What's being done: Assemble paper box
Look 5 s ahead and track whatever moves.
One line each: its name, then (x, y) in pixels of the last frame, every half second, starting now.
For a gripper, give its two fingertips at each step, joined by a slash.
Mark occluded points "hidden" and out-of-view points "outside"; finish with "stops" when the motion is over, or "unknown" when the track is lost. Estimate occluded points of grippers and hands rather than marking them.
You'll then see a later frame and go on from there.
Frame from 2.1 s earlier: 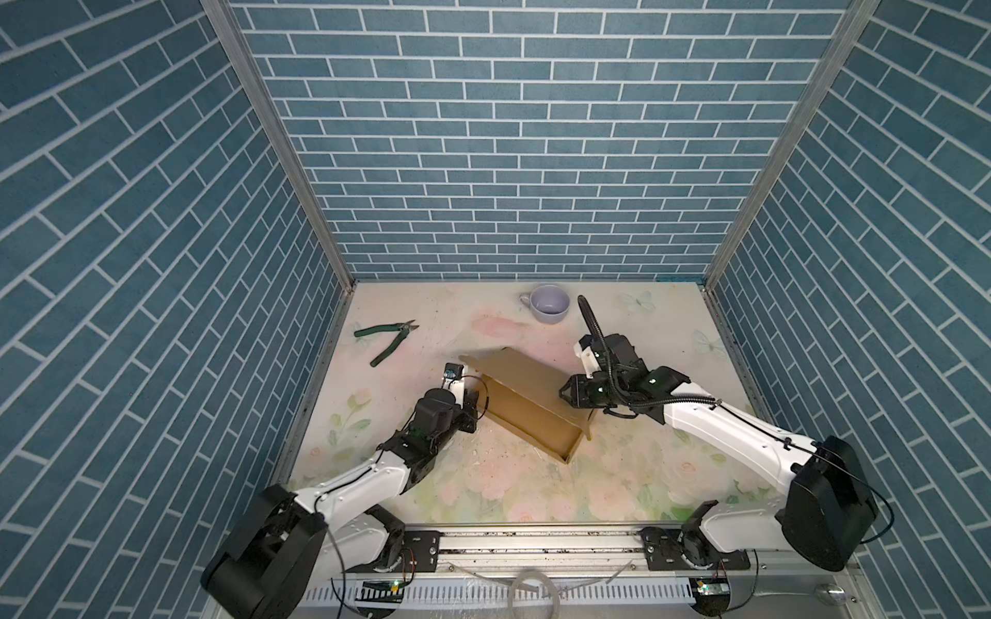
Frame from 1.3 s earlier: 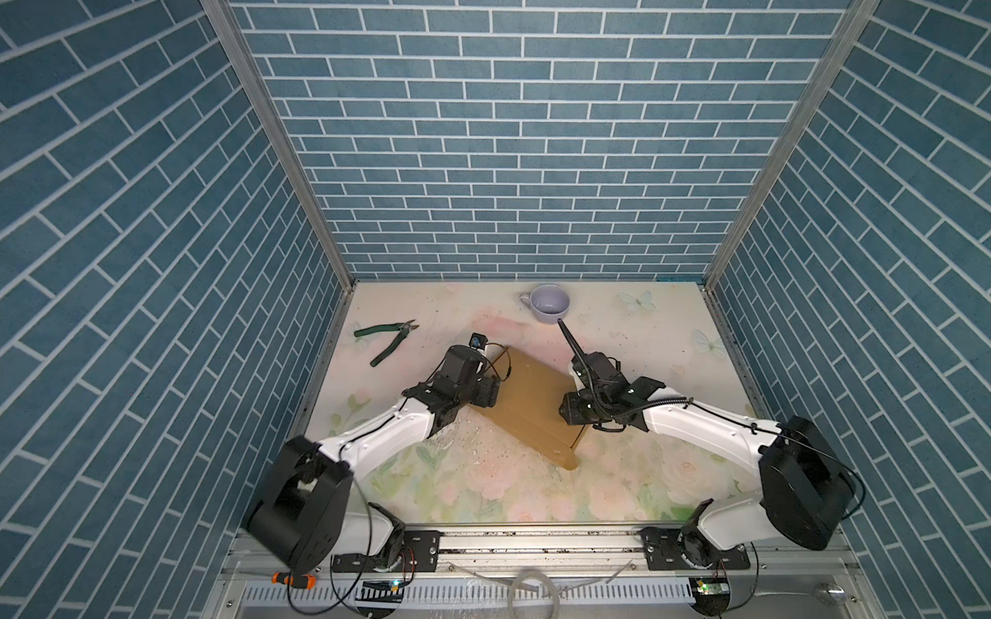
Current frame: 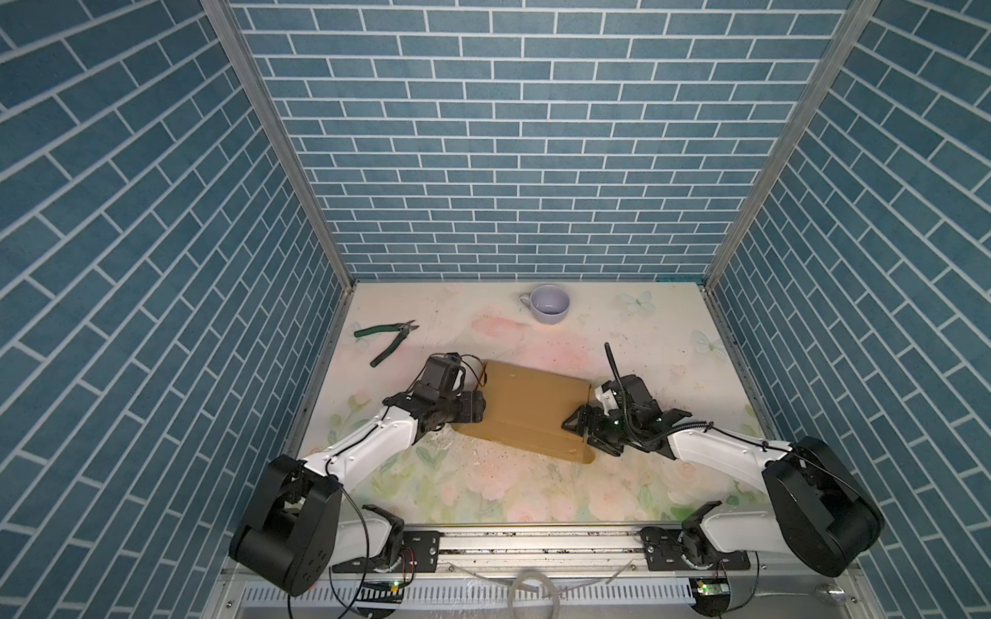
brown cardboard box: (530, 409) (526, 409) (520, 402) (518, 396) (519, 394) (516, 390) (519, 375) (529, 362) (526, 366) (523, 369) (522, 377)
robot's left gripper: (457, 405)/(485, 404) (462, 393)/(484, 391) (467, 383)/(478, 381) (468, 378)/(475, 376) (467, 379)/(473, 376) (459, 381)/(474, 374) (467, 341)/(496, 363) (500, 376)/(510, 417) (511, 366)/(514, 386) stops
robot's right gripper: (563, 426)/(586, 441) (562, 417)/(584, 435) (556, 406)/(572, 425) (568, 411)/(588, 435) (555, 395)/(570, 418) (552, 397)/(561, 414) (563, 369)/(566, 386) (572, 364)/(574, 383) (575, 364)/(575, 384) (604, 351)/(603, 380) (602, 362)/(624, 365)

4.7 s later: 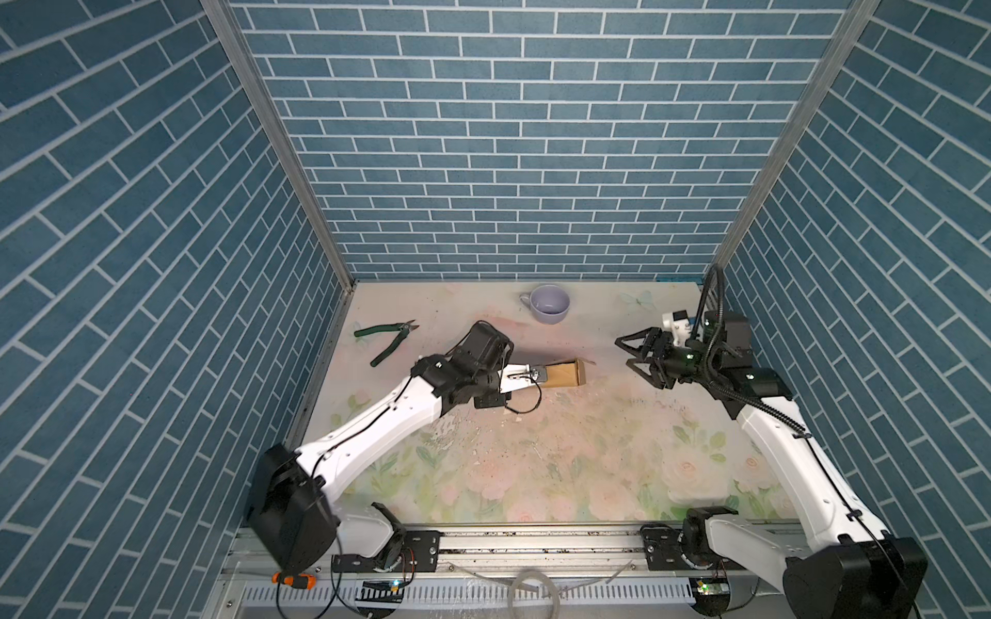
brown cardboard box: (523, 373) (520, 379) (522, 373) (522, 367) (522, 360) (521, 358) (519, 356) (519, 354) stops
robot's left gripper: (507, 372)/(508, 389) (513, 371)/(514, 387) (514, 365)/(515, 379) (514, 361)/(516, 375) (515, 353)/(517, 365) (515, 353)/(516, 366) (515, 351)/(517, 363) (515, 346)/(516, 358) (515, 349)/(516, 361) (516, 345)/(518, 356) (516, 340)/(518, 351)
robot's right gripper: (616, 342)/(626, 361) (595, 368)/(615, 371) (574, 361)/(585, 367) (578, 356)/(582, 359) (578, 351)/(586, 354) (577, 361)/(587, 368) (576, 348)/(580, 352) (576, 342)/(581, 348) (576, 343)/(584, 354) (573, 334)/(578, 341) (572, 331)/(574, 333)

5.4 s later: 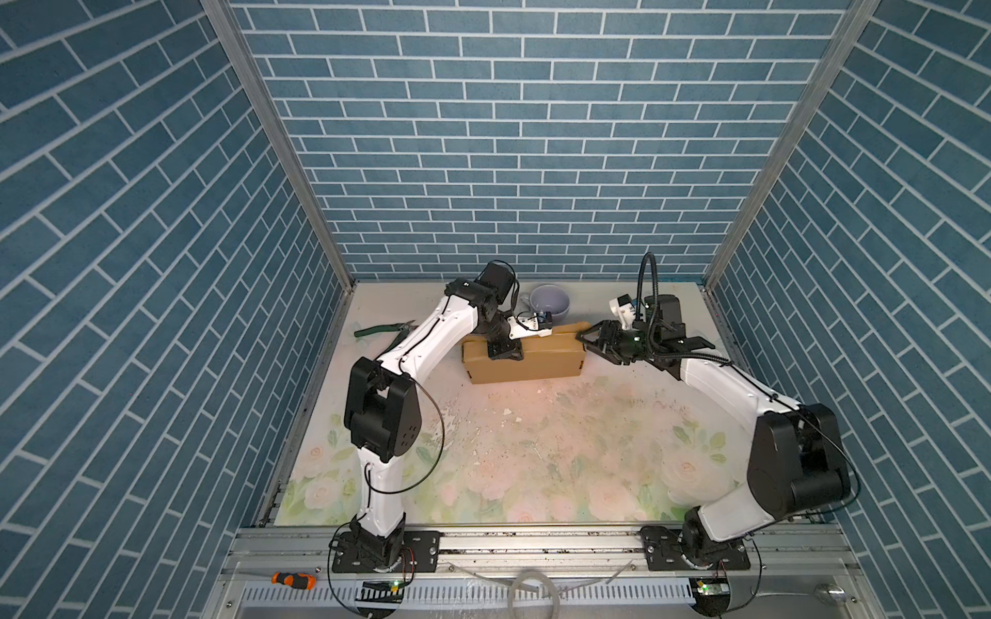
robot's left gripper: (520, 347)/(521, 359) (523, 362)/(524, 374) (523, 358)/(524, 369) (524, 356)/(525, 367) (524, 356)/(525, 367) (524, 355)/(525, 366) (524, 355)/(525, 366) (524, 354)/(526, 365) (525, 343)/(529, 362) (499, 316)/(513, 336) (448, 342)/(469, 345)
robot's right gripper: (576, 337)/(586, 345) (582, 355)/(593, 364) (585, 355)/(594, 361) (602, 335)/(623, 333) (595, 341)/(603, 339) (590, 339)/(591, 339) (581, 336)/(594, 336) (576, 347)/(591, 350) stops

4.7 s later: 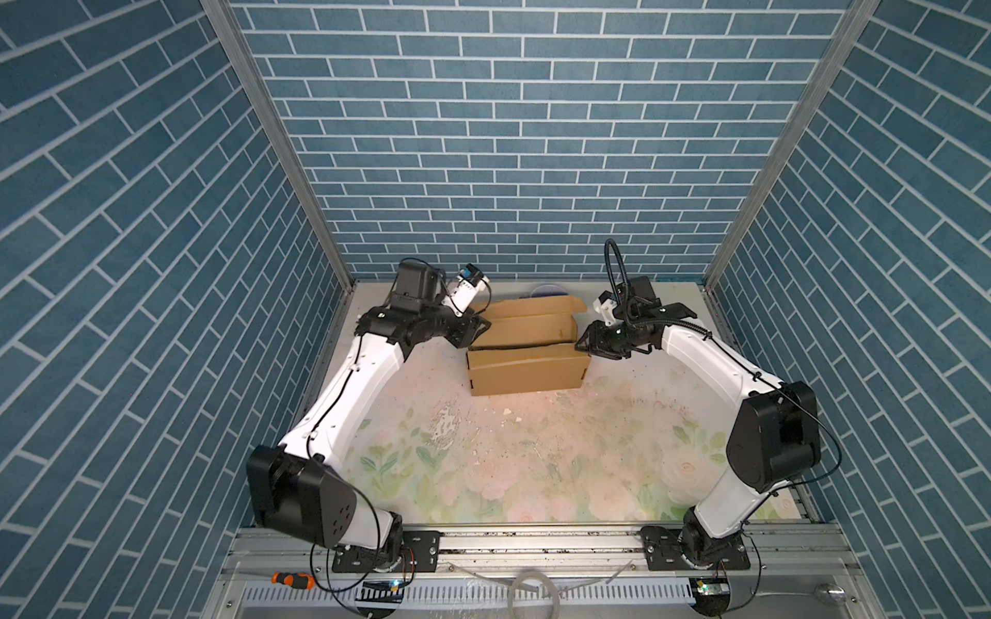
brown cardboard box: (526, 348) (525, 347) (525, 347) (525, 348) (525, 348) (524, 348) (523, 348) (524, 349) (524, 364) (524, 387) (523, 401)
robot's left gripper: (473, 313)/(489, 325) (448, 358)/(469, 357) (466, 354)/(471, 352) (468, 352)/(471, 351) (463, 358)/(473, 355) (448, 347)/(466, 345) (429, 315)/(454, 312) (423, 303)/(457, 302) (388, 288)/(426, 284) (414, 279)/(449, 282) (418, 304)/(455, 311)
robot's right gripper: (576, 348)/(588, 352) (575, 348)/(586, 351) (575, 348)/(584, 351) (574, 347)/(583, 350) (576, 354)/(589, 359) (581, 386)/(598, 392) (585, 389)/(605, 394) (573, 338)/(592, 339) (544, 403)/(560, 397) (571, 316)/(598, 313) (576, 339)/(608, 331)

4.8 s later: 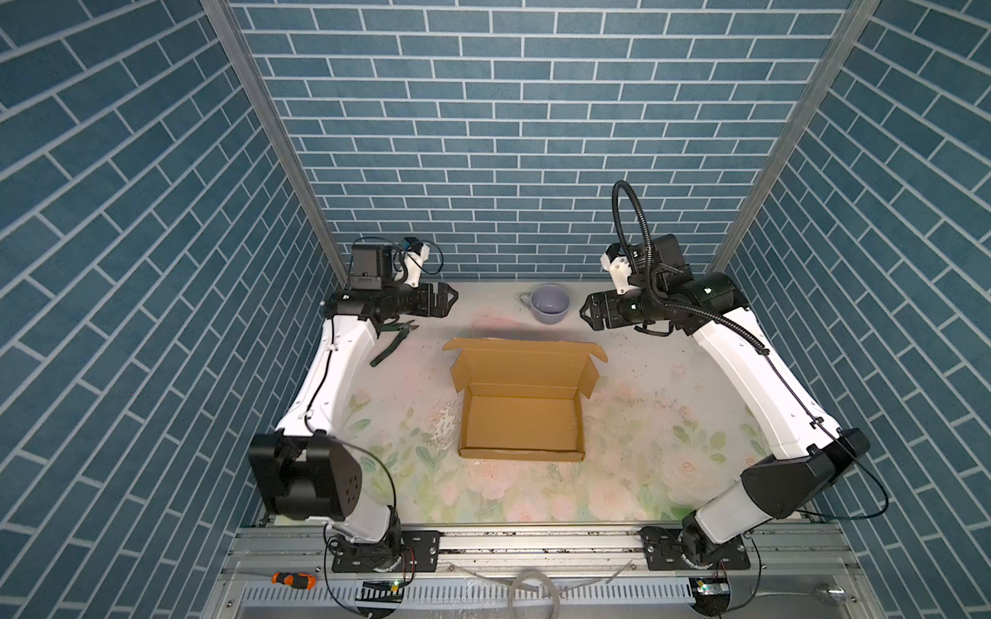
robot's left gripper: (421, 291)/(456, 295) (425, 340)/(460, 353) (447, 362)/(463, 369) (454, 358)/(459, 359) (464, 360)/(465, 360) (472, 358)/(473, 359) (473, 360)/(474, 360) (479, 360)/(480, 361) (482, 365)/(483, 365) (480, 376)/(481, 377) (477, 383)/(478, 384)
robot's right gripper: (582, 314)/(615, 307) (574, 362)/(602, 350) (575, 372)/(594, 363) (581, 369)/(586, 368) (590, 369)/(590, 369) (594, 372)/(595, 372) (594, 368)/(594, 368) (596, 362)/(597, 362) (599, 376)/(599, 376) (599, 381)/(600, 381) (601, 405)/(614, 403)

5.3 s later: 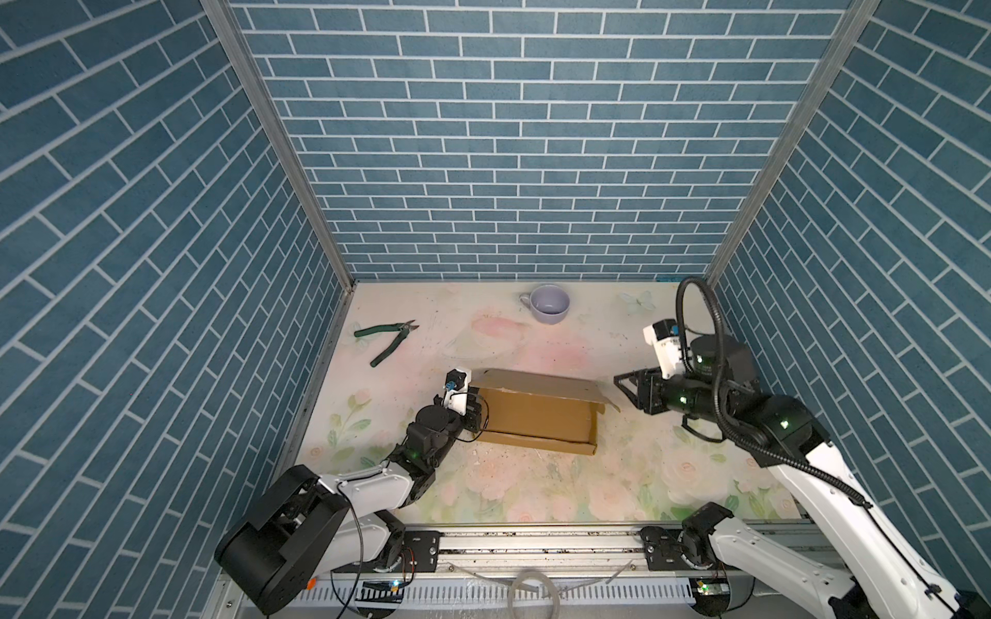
brown cardboard box: (539, 412) (535, 418) (530, 427) (527, 433) (526, 437) (527, 439) (527, 425) (531, 403) stops
robot's left gripper: (478, 385)/(479, 385) (471, 389)/(478, 392) (455, 388)/(473, 394) (449, 367)/(472, 373) (488, 395)/(505, 403) (482, 420)/(498, 425) (490, 413)/(506, 417) (501, 384)/(521, 387) (448, 410)/(480, 412) (446, 425)/(480, 426) (462, 428)/(489, 430)
robot's right gripper: (615, 379)/(628, 376) (558, 389)/(569, 388) (556, 404)/(566, 403) (555, 405)/(564, 404) (557, 410)/(568, 409) (567, 429)/(597, 433) (561, 423)/(586, 437) (571, 374)/(595, 385) (570, 418)/(599, 418) (563, 435)/(593, 432) (560, 436)/(585, 434)

